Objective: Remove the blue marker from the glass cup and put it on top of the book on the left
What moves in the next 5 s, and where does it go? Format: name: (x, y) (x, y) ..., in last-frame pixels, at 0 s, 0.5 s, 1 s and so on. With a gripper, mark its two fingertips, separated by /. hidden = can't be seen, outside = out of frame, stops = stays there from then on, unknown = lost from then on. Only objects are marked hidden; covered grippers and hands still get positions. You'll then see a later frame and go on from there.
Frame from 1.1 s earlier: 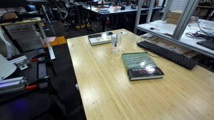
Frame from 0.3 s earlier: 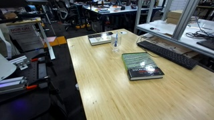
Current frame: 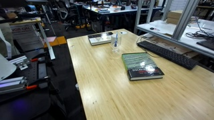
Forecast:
gripper: outside (86, 2)/(76, 4) (93, 14)/(82, 14) (93, 15)/(82, 14) (102, 19)/(90, 19) (108, 21)/(98, 22) (117, 30)/(107, 29) (121, 30)/(110, 28) (120, 30)/(110, 28) (119, 32)/(109, 30) (122, 33)/(112, 32)

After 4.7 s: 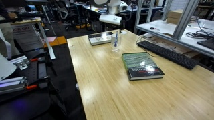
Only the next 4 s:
blue marker: (116, 40) (116, 40) (116, 40) (117, 38) (119, 28) (115, 19) (106, 23) (104, 28) (102, 34)
gripper: (120, 33)/(110, 31) (122, 33)/(114, 32) (120, 34)/(117, 33) (120, 32)/(118, 32) (123, 21)/(122, 21) (116, 7)/(115, 7) (106, 20)/(105, 19) (103, 28)/(102, 28) (107, 28)/(102, 27)

